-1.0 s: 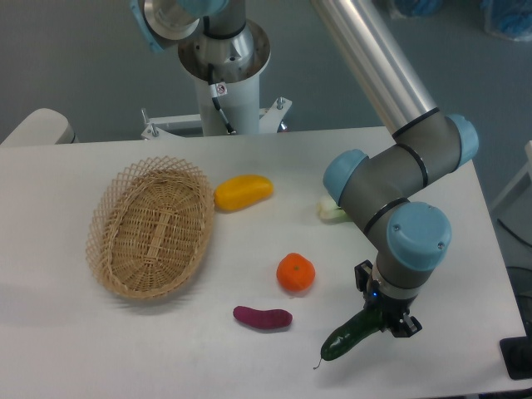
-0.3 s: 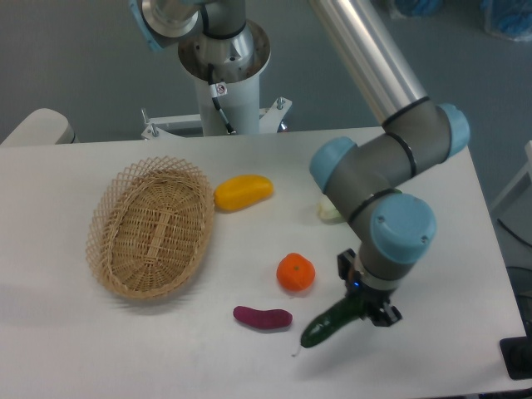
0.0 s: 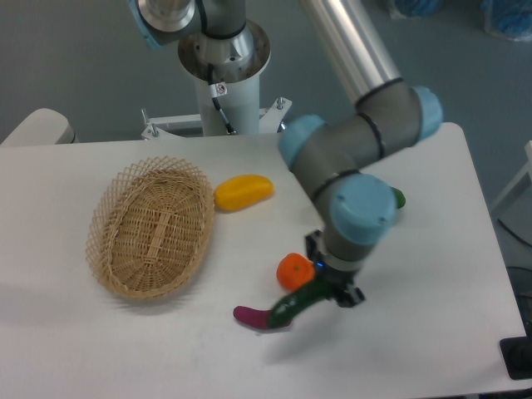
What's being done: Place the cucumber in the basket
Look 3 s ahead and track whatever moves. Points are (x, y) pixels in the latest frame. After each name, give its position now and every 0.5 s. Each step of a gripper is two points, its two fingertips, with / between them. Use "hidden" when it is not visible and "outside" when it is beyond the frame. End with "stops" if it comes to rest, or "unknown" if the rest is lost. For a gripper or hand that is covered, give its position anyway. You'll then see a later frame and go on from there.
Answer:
dark green cucumber: (303, 299) (225, 259) (169, 225) (162, 234) (160, 239) stops
gripper: (331, 290)/(329, 288) (248, 250)/(247, 248) (189, 215)/(187, 213) (175, 232)/(164, 211) (188, 247)/(167, 211) (238, 283)/(211, 247) (321, 309)/(292, 270)

